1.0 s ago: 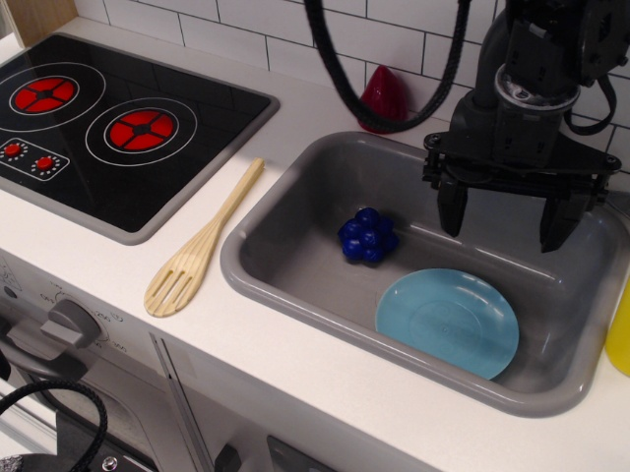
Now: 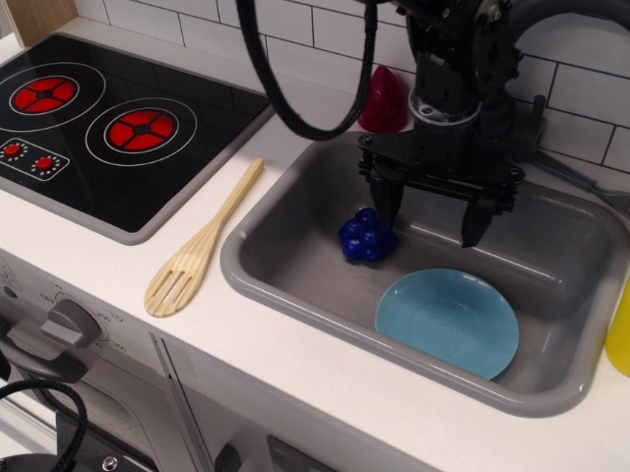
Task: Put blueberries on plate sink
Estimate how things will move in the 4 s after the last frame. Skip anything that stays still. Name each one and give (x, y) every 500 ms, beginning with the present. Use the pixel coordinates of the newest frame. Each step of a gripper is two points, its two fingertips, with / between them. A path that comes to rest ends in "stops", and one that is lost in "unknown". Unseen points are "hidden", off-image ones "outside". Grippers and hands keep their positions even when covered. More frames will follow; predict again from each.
dark blue toy blueberry cluster: (367, 236) (367, 236) (367, 236) (372, 234) (373, 229) (401, 261) (429, 292) (441, 314) (435, 337)
black robot gripper: (385, 228)/(470, 246) (345, 206)/(425, 220) (328, 222)/(405, 235) (339, 240)/(409, 250) (349, 239)/(396, 246) (374, 268)/(427, 278) (399, 297)/(458, 310) (410, 313)/(476, 329) (406, 303)/(500, 324)

